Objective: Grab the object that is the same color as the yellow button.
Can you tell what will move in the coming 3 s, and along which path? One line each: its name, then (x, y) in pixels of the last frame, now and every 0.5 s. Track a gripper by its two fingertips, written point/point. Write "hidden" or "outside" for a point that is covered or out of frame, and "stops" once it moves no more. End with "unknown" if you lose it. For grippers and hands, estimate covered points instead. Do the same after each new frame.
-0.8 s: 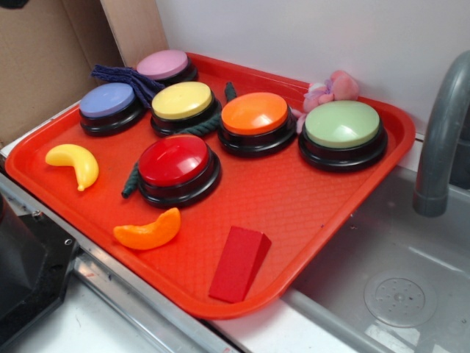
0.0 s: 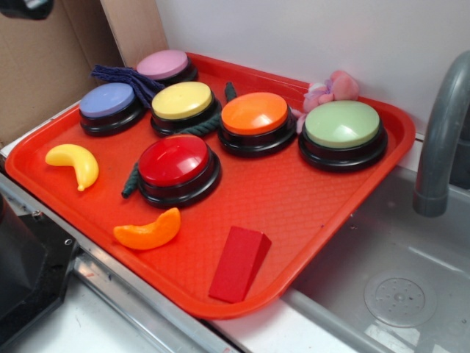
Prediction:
yellow toy banana: (77, 162) (77, 162) (77, 162) (77, 159) (74, 144) (71, 129) (69, 121)
robot's right gripper: outside/(40, 14) (7, 59)/(70, 49) (29, 113)/(85, 96) (53, 159)/(105, 142) (68, 165)/(104, 152) (71, 165)/(103, 155) (74, 102)/(106, 98)

